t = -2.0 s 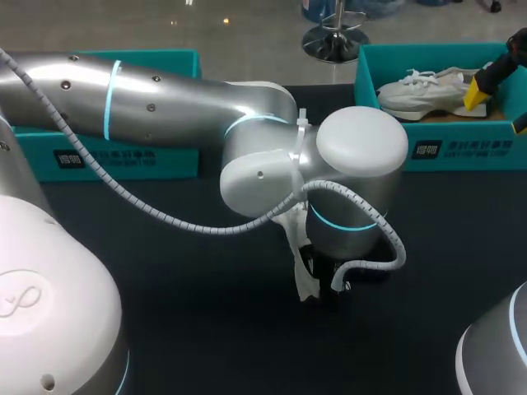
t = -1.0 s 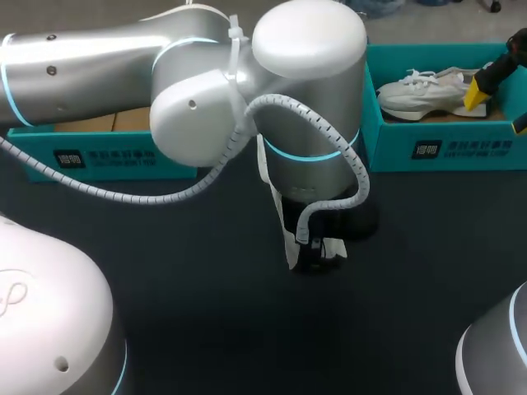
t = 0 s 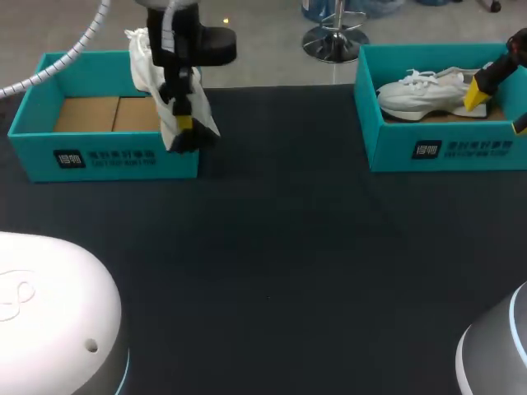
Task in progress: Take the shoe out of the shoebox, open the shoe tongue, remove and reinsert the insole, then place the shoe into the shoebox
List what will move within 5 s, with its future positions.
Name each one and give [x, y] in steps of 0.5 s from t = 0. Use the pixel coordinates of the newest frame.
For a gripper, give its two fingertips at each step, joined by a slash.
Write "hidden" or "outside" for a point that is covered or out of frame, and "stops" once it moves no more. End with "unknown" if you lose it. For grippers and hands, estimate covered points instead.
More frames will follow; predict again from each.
white sneaker with black logo: [169, 91] [94, 87] [65, 85] [66, 85] [62, 79] [51, 78] [69, 97] [75, 100] [79, 96] [84, 88] [96, 92]
robot's left gripper: [188, 125]/[187, 128] [99, 106]/[99, 108] [64, 110]/[64, 112] [64, 110]/[64, 113] [37, 102]/[34, 104] outside outside outside outside [13, 73]/[8, 71] [26, 79]/[22, 78]

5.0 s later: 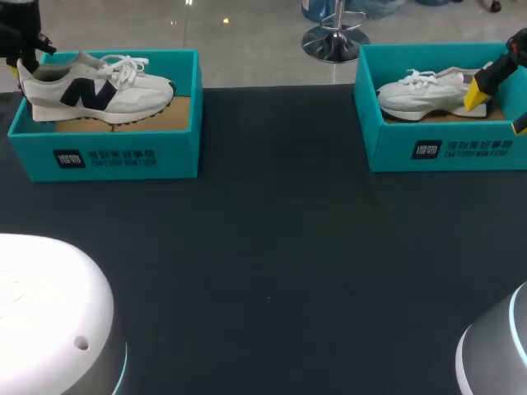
white sneaker with black logo: [96, 92] [108, 107] [113, 129] stops
robot's left gripper: [26, 79]/[22, 78] [42, 96]/[38, 94] [53, 120]/[49, 118] [55, 123]/[48, 119] [57, 100]/[17, 92] [55, 95]/[10, 86] stops
robot's right gripper: [468, 110]/[511, 130] [468, 110]/[511, 130] [468, 110]/[511, 130] [468, 110]/[511, 130] [468, 110]/[511, 130] [468, 110]/[511, 130] [478, 101]/[524, 120] [461, 82]/[510, 91] [448, 67]/[496, 68] [449, 65]/[497, 65] [476, 69]/[522, 66]

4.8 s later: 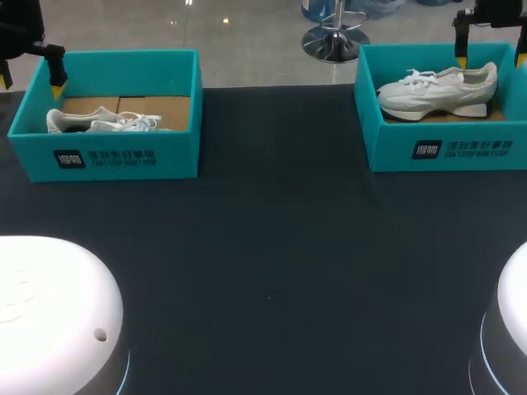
white sneaker: [438, 95] [438, 95] [438, 95] [438, 95] [438, 95] [438, 95] [438, 95] [438, 95] [438, 95] [440, 94] [452, 64]
robot's right gripper: [467, 69]/[513, 66] [474, 68]/[517, 62] [474, 69]/[516, 65] [470, 60]/[510, 57] [463, 66]/[501, 62] [471, 68]/[507, 66] [473, 72]/[508, 69] [471, 74]/[506, 69] [471, 80]/[502, 76] [491, 82]/[498, 81] [505, 70]/[509, 69]

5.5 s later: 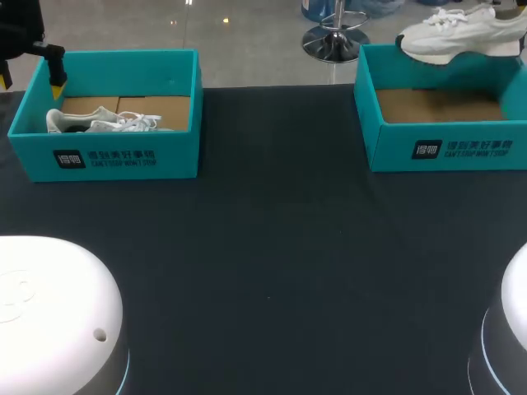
white sneaker: [464, 35] [477, 1] [478, 0] [436, 7] [398, 39] [391, 60] [392, 77] [367, 106] [324, 144] [305, 160] [305, 160]
robot's right gripper: outside outside outside outside [472, 14]/[477, 13] [467, 37]/[472, 35] [470, 38]/[475, 37] [447, 74]/[452, 73] [411, 124]/[416, 124] [392, 141]/[397, 140] [392, 142]/[397, 142]

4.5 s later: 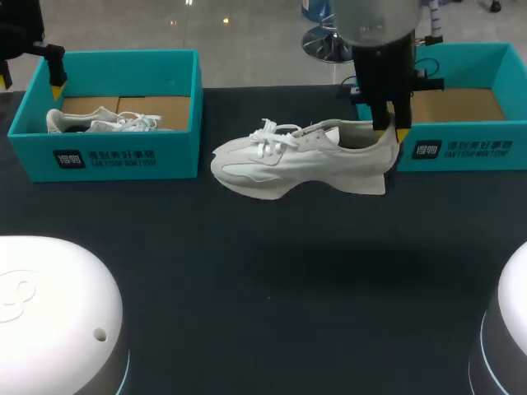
white sneaker: [305, 160] [305, 160] [289, 196] [288, 231] [290, 251] [290, 260] stops
robot's right gripper: [392, 141]/[397, 140] [392, 142]/[397, 142] [371, 185]/[376, 185] [365, 219]/[369, 219] [362, 238]/[366, 237] [351, 239]/[369, 238] [339, 218]/[383, 205] [349, 225]/[380, 199] [353, 227]/[378, 198] [366, 230]/[378, 196] [388, 241]/[376, 202]

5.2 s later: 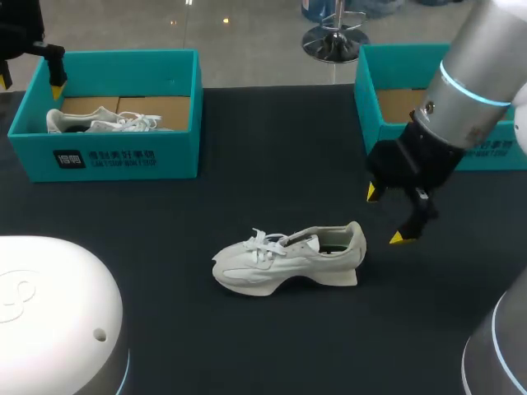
robot's right gripper: [394, 242]/[374, 203] [389, 236]/[369, 198] [407, 252]/[390, 211] [401, 256]/[385, 218] [402, 263]/[388, 226] [396, 272]/[390, 236] [394, 284]/[392, 245] [383, 273]/[379, 235] [362, 273]/[356, 236] [351, 275]/[345, 238] [347, 277]/[339, 241]

